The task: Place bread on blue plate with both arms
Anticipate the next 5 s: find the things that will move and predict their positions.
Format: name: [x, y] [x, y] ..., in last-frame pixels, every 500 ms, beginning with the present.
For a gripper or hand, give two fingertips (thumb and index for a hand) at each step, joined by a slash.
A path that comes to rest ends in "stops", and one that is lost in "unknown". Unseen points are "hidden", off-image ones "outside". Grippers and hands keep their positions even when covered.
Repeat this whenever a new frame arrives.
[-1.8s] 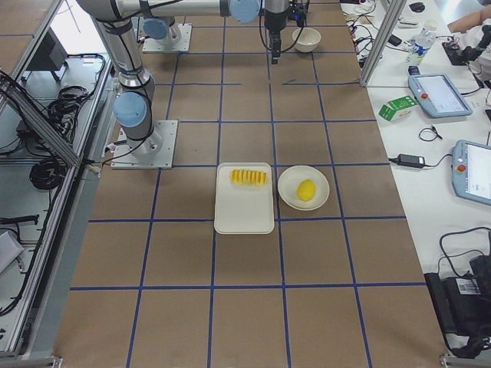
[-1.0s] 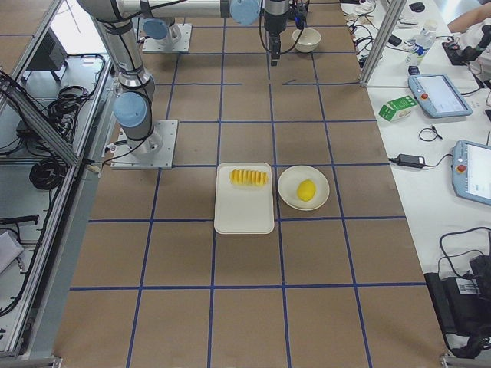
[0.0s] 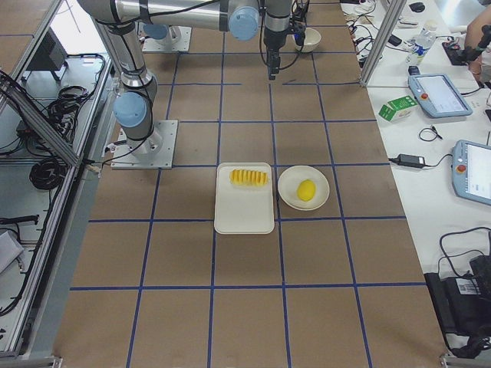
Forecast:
robot's right gripper: [269, 64]/[272, 79] [270, 71]/[273, 86] [268, 84]/[270, 101] [267, 96]/[269, 113] [261, 115]/[262, 133] [256, 130]/[259, 148] [252, 135]/[255, 153] [251, 136]/[254, 155] [248, 142]/[250, 161] [245, 155]/[246, 173] [245, 165]/[247, 183]

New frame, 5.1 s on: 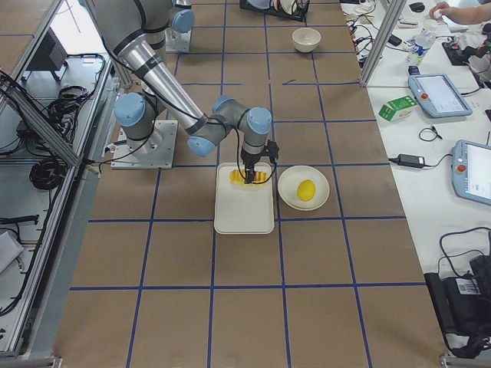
yellow ridged bread: [249, 177] [249, 177] [249, 176] [249, 175] [251, 170] [256, 157] [261, 145] [263, 124] [264, 99] [267, 82] [271, 74]
blue plate: [259, 1] [259, 1] [259, 1] [260, 0] [261, 1] [266, 7] [271, 13] [273, 33] [272, 61] [271, 77] [271, 78]
robot's left gripper: outside outside outside outside outside outside outside [274, 27]/[274, 27] [272, 55]/[272, 55] [270, 62]/[270, 62] [277, 37]/[279, 44]
robot's right gripper: [246, 165]/[247, 183] [249, 168]/[250, 186] [249, 172]/[249, 183] [250, 175]/[250, 177] [250, 172]/[250, 174] [250, 166]/[250, 168] [258, 151]/[259, 153] [268, 114]/[269, 116] [266, 91]/[266, 93] [266, 80]/[266, 81] [271, 73]/[271, 75]

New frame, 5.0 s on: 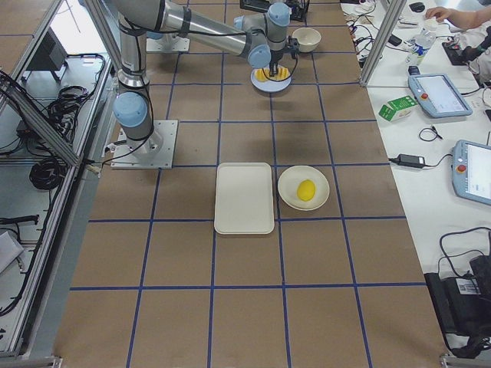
human hand: [433, 20]/[425, 18] [434, 20]/[425, 18] [435, 20]/[426, 18] [436, 21]/[427, 18] [433, 18]/[424, 17] [430, 15]/[421, 15] [428, 15]/[419, 15] [432, 15]/[424, 14] [439, 14]/[433, 12] [445, 13]/[440, 11] outside
robot's left gripper: [277, 39]/[279, 46] [266, 8]/[268, 16] outside outside outside stops
robot's right gripper: [271, 73]/[271, 75] [265, 69]/[265, 70] [268, 66]/[268, 74] [273, 59]/[274, 74] [267, 58]/[270, 73] [259, 49]/[261, 65] [261, 50]/[265, 65] [269, 50]/[274, 66] [268, 51]/[273, 66] stops

